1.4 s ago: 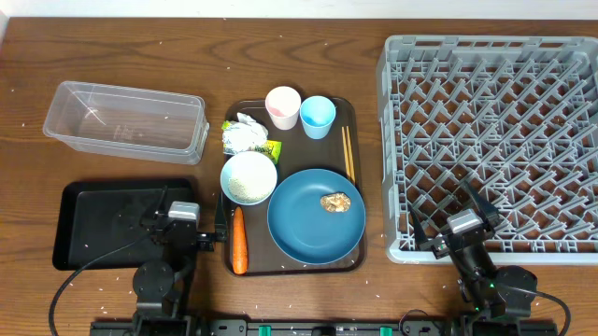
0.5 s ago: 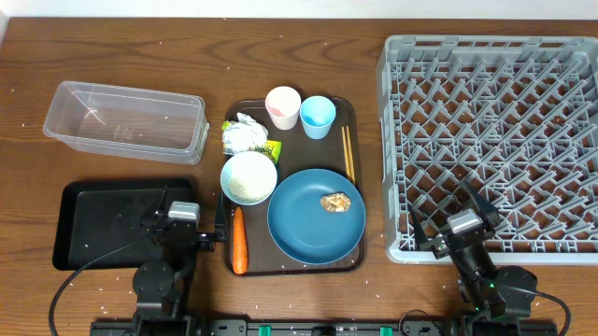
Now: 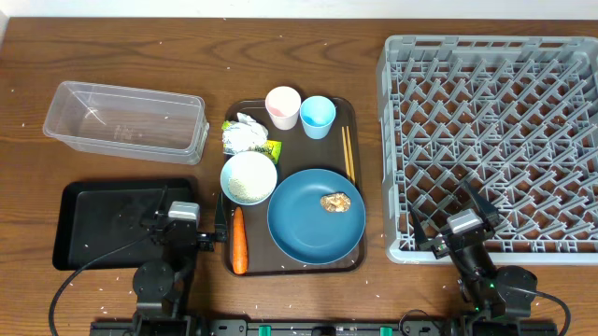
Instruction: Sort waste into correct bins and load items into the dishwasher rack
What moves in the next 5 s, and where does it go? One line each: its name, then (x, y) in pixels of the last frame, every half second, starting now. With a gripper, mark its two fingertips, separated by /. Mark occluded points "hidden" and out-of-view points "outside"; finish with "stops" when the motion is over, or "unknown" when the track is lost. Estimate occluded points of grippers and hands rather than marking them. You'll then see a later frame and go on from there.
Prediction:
robot's left gripper: (167, 190)/(218, 197) (167, 190)/(218, 197) (167, 190)/(218, 197) (167, 190)/(218, 197) (167, 190)/(218, 197) (173, 189)/(224, 198) (184, 186)/(234, 201) (186, 158)/(236, 170) (208, 135)/(252, 142) (238, 97)/(273, 99) (249, 100)/(275, 102)
robot's right gripper: (410, 206)/(459, 184) (410, 206)/(459, 184) (410, 206)/(459, 184) (410, 206)/(459, 184) (410, 206)/(459, 184) (408, 207)/(456, 184) (416, 205)/(466, 184) (424, 164)/(471, 157) (416, 162)/(457, 164) (424, 174)/(468, 183) (423, 172)/(466, 185)

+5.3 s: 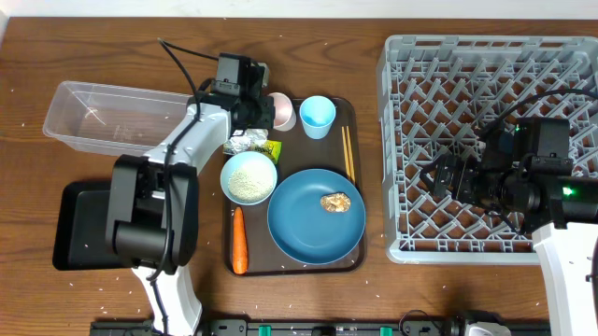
pink cup: (279, 111) (278, 114) (299, 124) (318, 142) (320, 149) (319, 150) (324, 149) (427, 152) (548, 158) (550, 162) (544, 162)
robot's left gripper: (261, 111)/(272, 112) (262, 103)/(263, 103) (292, 117)/(293, 118) (318, 132)/(318, 133) (321, 140)/(321, 141) (322, 140)/(322, 141) (323, 126)/(320, 154) (286, 102)/(287, 128) (286, 105)/(287, 128) (286, 105)/(287, 128) (289, 115)/(305, 130)
robot's right gripper: (423, 174)/(465, 187) (422, 176)/(465, 189) (401, 158)/(423, 148) (369, 199)/(372, 155) (341, 191)/(353, 142) (324, 177)/(330, 136) (326, 173)/(332, 145) (440, 148)/(464, 150) (559, 160)/(579, 182) (544, 151)/(561, 180) (540, 126)/(563, 164)

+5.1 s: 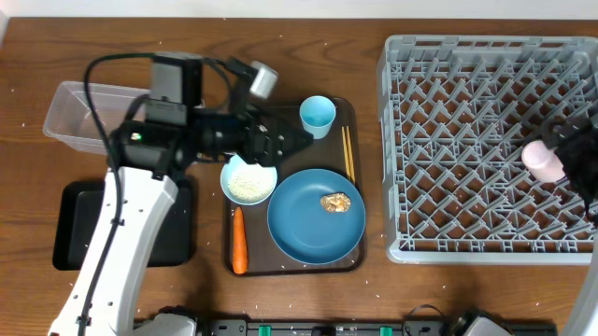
light blue cup: (318, 117) (318, 117) (318, 117) (318, 117) (318, 117) (312, 122) (309, 117) (316, 128) (324, 148) (329, 153) (331, 147)
robot's left gripper: (291, 124)/(311, 139) (286, 127)/(311, 145) (286, 131)/(311, 148) (270, 125)/(300, 141) (289, 99)/(318, 110) (287, 108)/(311, 112) (294, 116)/(296, 116) (293, 102)/(294, 102) (311, 136)/(311, 136) (311, 142)/(311, 143) (309, 139)/(308, 144)
robot's right gripper: (551, 125)/(573, 157) (534, 152)/(534, 152) (580, 174)/(580, 174) (558, 141)/(564, 150) (489, 150)/(509, 169) (481, 157)/(502, 175) (481, 160)/(502, 176) (441, 161)/(455, 160) (386, 198)/(383, 158) (350, 194)/(345, 149) (326, 179)/(326, 150)

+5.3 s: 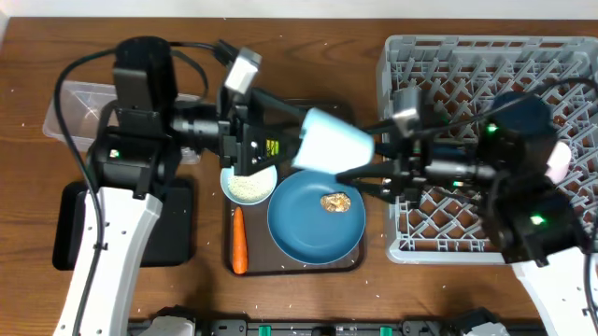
light blue cup: (333, 144) hidden hidden hidden (596, 189) (596, 189) hidden hidden hidden (596, 189) (596, 189)
robot's left gripper: (305, 116)/(304, 148) (288, 103)/(289, 133) (288, 103)/(289, 132) (288, 103)/(289, 133) (288, 104)/(289, 133) (287, 103)/(289, 131) (221, 149)/(263, 145) (206, 183)/(254, 183) (221, 120)/(262, 121) (251, 134)/(276, 136) (261, 136)/(262, 137)
robot's right gripper: (342, 169)/(346, 144) (475, 136)/(494, 142) outside outside outside outside (504, 134)/(528, 154) (419, 171)/(468, 172) (400, 165)/(439, 166) (391, 170)/(430, 169) (392, 170)/(430, 169)

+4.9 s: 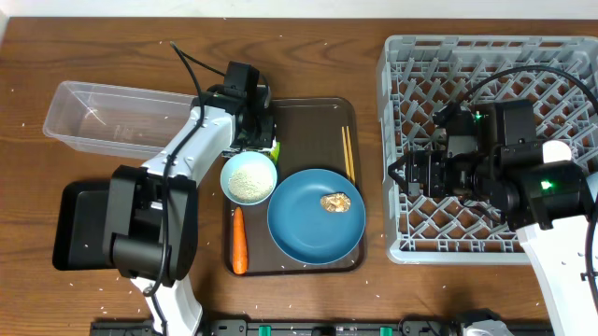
yellow-green foil wrapper: (250, 146) (250, 146) (250, 146) (250, 146) hidden (245, 139) (245, 139) (245, 139) (248, 141) (245, 138) (231, 128)
robot's left gripper: (262, 137)/(262, 138) (249, 108)/(250, 108) (252, 117)/(274, 121) (257, 133)/(281, 138) (275, 143)/(275, 143) (210, 95)/(211, 95) (160, 113)/(188, 107) (223, 107)/(249, 110) (224, 120)/(246, 116) (228, 119)/(249, 114) (237, 115)/(238, 115)

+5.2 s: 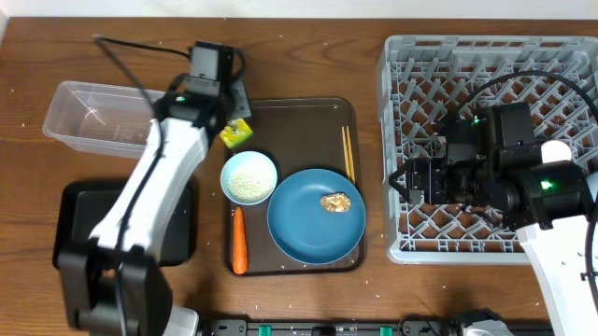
yellow-green foil wrapper: (226, 124) (168, 119) (146, 130) stops
carrot: (239, 241) (239, 241) (239, 241) (239, 241) (239, 241) (239, 241) (240, 241) (242, 241) (243, 241) (236, 238) (226, 231)
robot's left gripper: (224, 96)/(225, 96) (147, 101)/(164, 92) (151, 113)/(188, 101) (220, 169)/(257, 175) (206, 208)/(241, 206) (219, 233)/(247, 230) (230, 245)/(249, 245) (239, 237)/(256, 238) (241, 240)/(253, 240) (237, 244)/(246, 244) (206, 228)/(216, 226)
robot's right gripper: (393, 179)/(431, 180) (393, 179)/(431, 180) (394, 173)/(434, 174) (397, 165)/(438, 168) (397, 167)/(439, 171) stops

